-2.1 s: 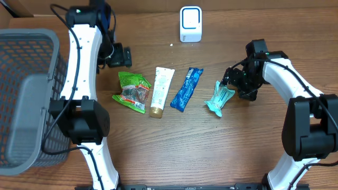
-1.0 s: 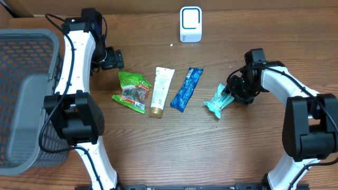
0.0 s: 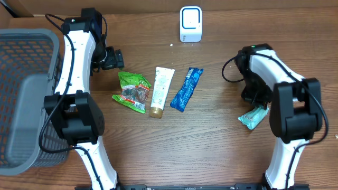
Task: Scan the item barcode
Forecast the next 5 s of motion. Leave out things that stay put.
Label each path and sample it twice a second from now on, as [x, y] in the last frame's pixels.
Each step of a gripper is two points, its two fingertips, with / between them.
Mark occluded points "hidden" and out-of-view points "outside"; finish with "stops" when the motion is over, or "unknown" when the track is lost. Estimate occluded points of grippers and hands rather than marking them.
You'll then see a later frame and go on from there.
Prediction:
teal packet: [255, 116] [249, 112] [250, 111] [249, 111] [253, 114] [244, 108] [227, 97] [225, 91] [236, 92] [234, 94] [232, 96]
robot's right gripper: [264, 109]/[264, 109] [232, 88]/[250, 92] [229, 88]/[247, 89] [237, 105]/[253, 102] [246, 105]/[253, 104] [239, 106]/[240, 106] [206, 80]/[206, 80] [234, 82]/[236, 83] [248, 84]/[258, 88] [239, 107]/[245, 110] [225, 98]/[232, 100]

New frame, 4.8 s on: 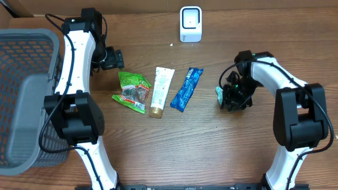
teal packet: [231, 96] [234, 96] [230, 98] [226, 98] [224, 83] [219, 62] [204, 47] [200, 3] [203, 7] [196, 8] [195, 9]
robot's right gripper: [222, 110]/[229, 111] [238, 85]/[259, 90] [233, 92]/[246, 94] [235, 97]/[236, 97] [233, 81]/[233, 81] [237, 58]/[237, 58] [215, 46]/[215, 46] [211, 9]/[211, 9] [205, 10]/[205, 10] [197, 7]/[197, 7] [198, 11]/[198, 11]

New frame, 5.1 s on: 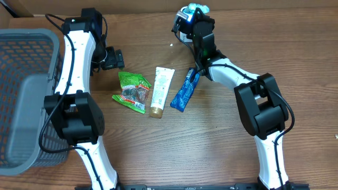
teal packet: [195, 9] [198, 8] [200, 4] [228, 27] [257, 51] [282, 71] [288, 78] stops
robot's right gripper: [199, 11]/[199, 11] [201, 10]/[201, 10] [201, 6]/[201, 6] [198, 9]/[198, 9] [239, 57]/[239, 57] [297, 77]/[297, 77] [287, 69]/[292, 82] [219, 66]/[232, 77] [191, 71]/[207, 83] [186, 79]/[196, 87] [185, 84]/[188, 86]

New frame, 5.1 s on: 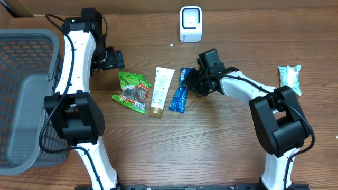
blue snack bar wrapper: [182, 90] [180, 90] [178, 91] [176, 91] [185, 69] [198, 56] [206, 46] [206, 35] [206, 24] [206, 21] [205, 20]
robot's right gripper: [182, 84]/[187, 86] [185, 80]/[194, 85] [186, 75]/[190, 78] [181, 75]/[181, 75] [191, 51]/[191, 51] [204, 47]/[204, 47] [224, 22]/[224, 22] [220, 11]/[220, 11] [201, 20]/[201, 20] [195, 15]/[195, 15] [201, 18]/[201, 18]

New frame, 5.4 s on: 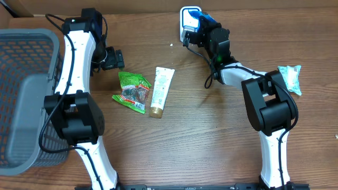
blue snack bar wrapper: [204, 20] [205, 20] [228, 40] [251, 62] [265, 76] stops
white tube with gold cap: [161, 91] [161, 91] [161, 91] [161, 91] [161, 91] [161, 91] [161, 91] [164, 93] [170, 96] [177, 98] [183, 99]
robot's right gripper: [202, 18]/[202, 18] [204, 19]/[204, 19] [232, 28]/[232, 28] [264, 61]/[264, 61] [274, 61]/[278, 62] [242, 42]/[263, 45] [177, 72]/[190, 76] [152, 73]/[163, 72] [143, 90]/[155, 89] [163, 91]/[180, 92] [164, 84]/[179, 72]

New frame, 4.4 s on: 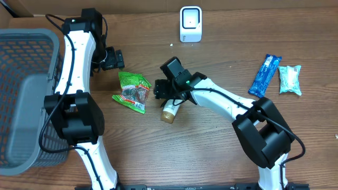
white tube with gold cap: [176, 98] [182, 99] [186, 99] [186, 102] [187, 112] [188, 117] [187, 119] [185, 113] [194, 99] [199, 92] [200, 85]
robot's right gripper: [156, 91]/[172, 92] [168, 85]/[186, 77] [179, 82]/[192, 73] [182, 88]/[192, 79] [195, 106]/[208, 101] [187, 109]/[198, 101] [182, 115]/[190, 106] [183, 109]/[185, 108] [196, 87]/[206, 88] [197, 89]/[203, 90] [196, 91]/[199, 91]

